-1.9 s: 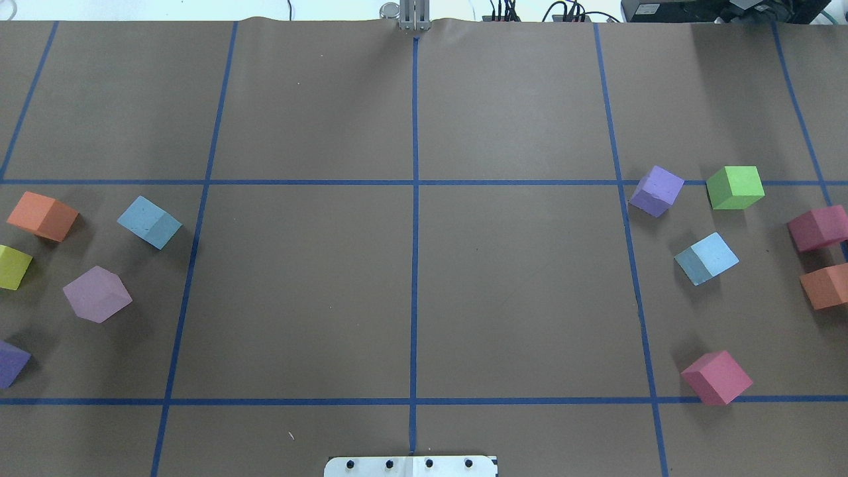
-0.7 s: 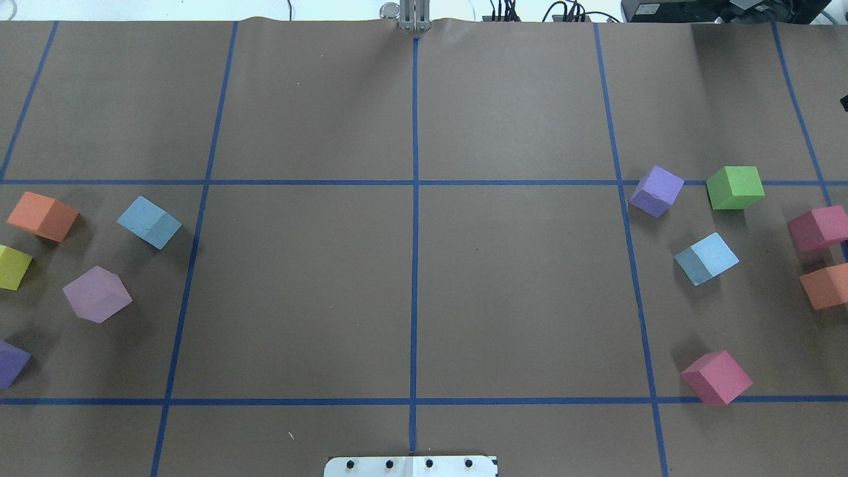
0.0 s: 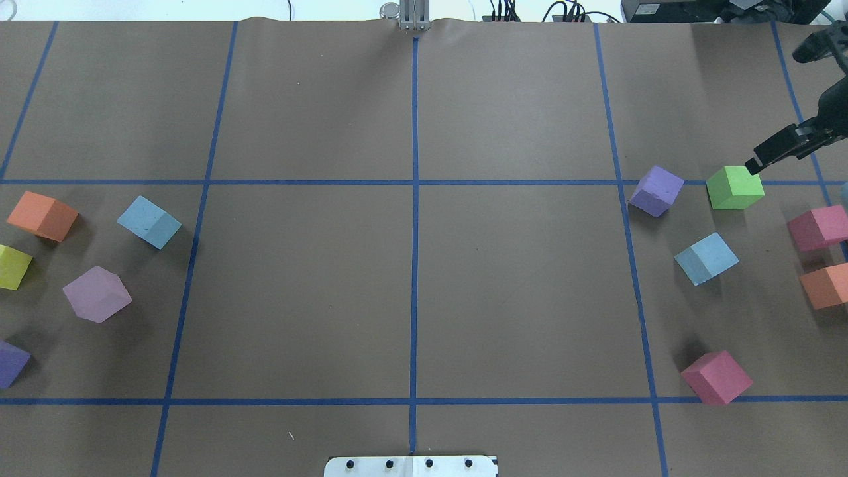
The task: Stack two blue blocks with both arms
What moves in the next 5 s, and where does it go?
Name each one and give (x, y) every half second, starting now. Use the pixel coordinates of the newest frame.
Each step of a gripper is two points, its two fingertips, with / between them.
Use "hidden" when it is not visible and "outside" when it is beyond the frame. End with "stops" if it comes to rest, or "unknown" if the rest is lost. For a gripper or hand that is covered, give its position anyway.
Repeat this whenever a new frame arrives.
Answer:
light blue block: (706, 258) (706, 258) (706, 258) (706, 258) (706, 258) (706, 258) (706, 258) (706, 258) (699, 256) (684, 251) (670, 245)
robot's right gripper: (753, 170)/(797, 155) (732, 214)/(773, 195) (697, 231)/(738, 211) (691, 246)/(731, 226) (700, 260)/(739, 239) (690, 264)/(729, 244) (688, 267)/(726, 247) (687, 272)/(723, 252) (689, 271)/(720, 254) (690, 269)/(714, 256) (668, 261)/(691, 249)

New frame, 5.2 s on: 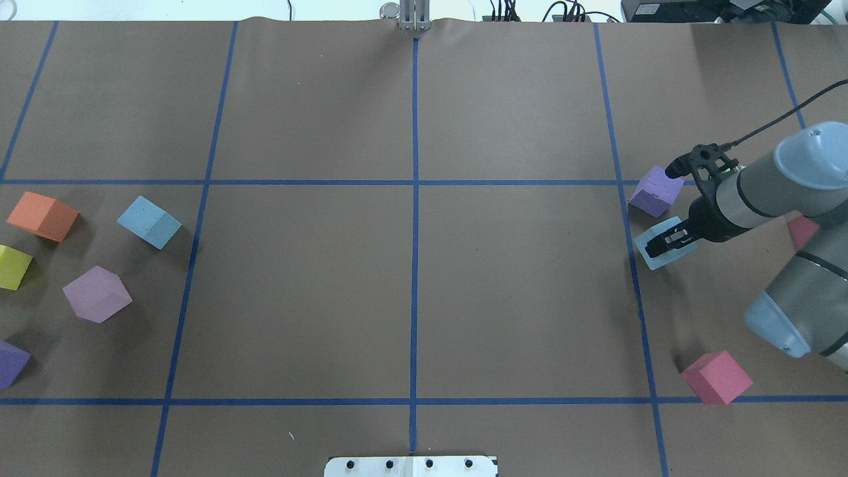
light blue block: (665, 244) (604, 221) (511, 238) (469, 248) (436, 247) (429, 249) (425, 252) stops
robot's left gripper: outside outside outside outside outside outside outside outside outside outside (10, 88)/(56, 104)
robot's right gripper: (648, 251)/(672, 241) (568, 221)/(596, 215) (496, 240)/(526, 238) (454, 251)/(484, 250) (422, 251)/(451, 250) (413, 253)/(441, 253) (410, 257)/(438, 257) (404, 256)/(444, 256) (402, 248)/(451, 248) (466, 196)/(515, 195) (547, 142)/(596, 142)

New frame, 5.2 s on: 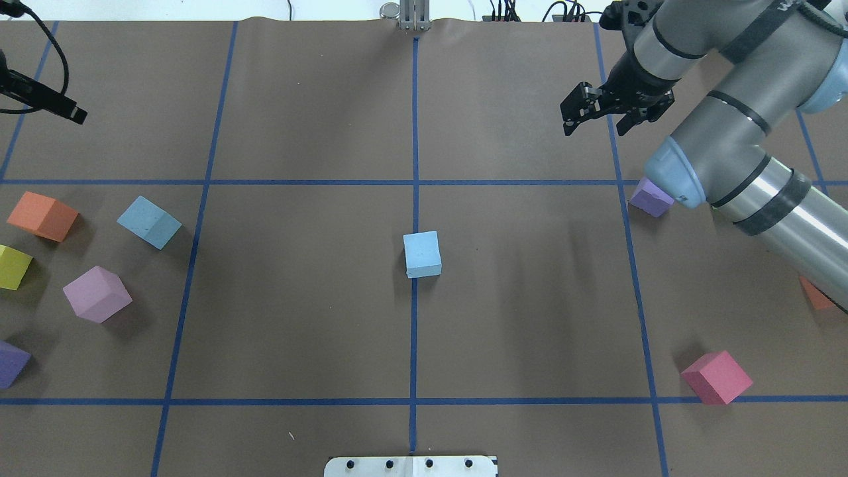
light blue block: (150, 223) (150, 223) (150, 223) (150, 223) (150, 223) (150, 223) (150, 223) (151, 222) (154, 222) (167, 215) (219, 193)
robot's left gripper: (39, 100)/(83, 119) (88, 145)/(129, 165) (113, 175)/(152, 194) (116, 189)/(154, 208) (125, 200)/(163, 219) (129, 207)/(166, 226) (134, 213)/(168, 231) (140, 217)/(168, 232) (143, 218)/(168, 231) (153, 212)/(179, 225) (202, 187)/(235, 192)
robot's right gripper: (569, 132)/(618, 131) (606, 121)/(655, 117) (609, 121)/(657, 116) (607, 122)/(656, 117) (606, 122)/(654, 117) (605, 122)/(653, 117) (610, 122)/(658, 117) (670, 105)/(718, 97) (755, 95)/(803, 84) (815, 100)/outside outside

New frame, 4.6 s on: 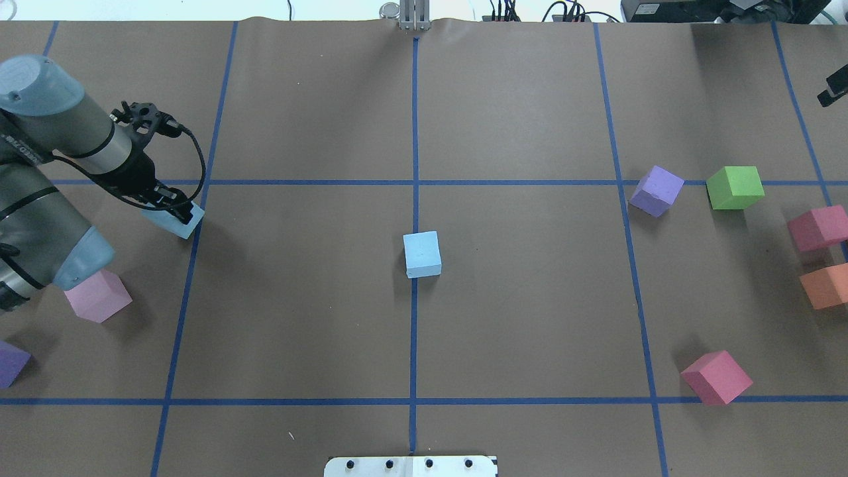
light blue block: (172, 212) (232, 188) (318, 209) (387, 217) (399, 220) (411, 223) (417, 227) (418, 232) (420, 236) (420, 239) (421, 244)
robot's left gripper: (162, 208)/(188, 220) (217, 184)/(252, 186) (303, 212)/(341, 207) (370, 218)/(407, 214) (399, 221)/(434, 218) (398, 224)/(434, 221) (400, 234)/(435, 231) (401, 240)/(436, 237) (403, 239)/(437, 237) (402, 240)/(437, 238) (404, 246)/(440, 243)
robot's right gripper: (824, 102)/outside outside outside outside outside stops

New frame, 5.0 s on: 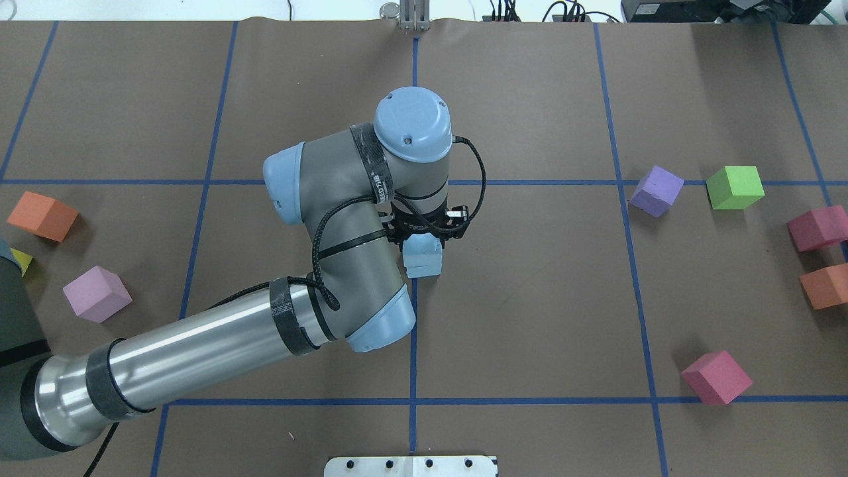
robot's left gripper: (404, 246)/(440, 243) (403, 246)/(440, 244) (400, 246)/(443, 243) (394, 233)/(448, 230) (276, 171)/(334, 173) (89, 103)/(146, 111) outside outside outside outside outside

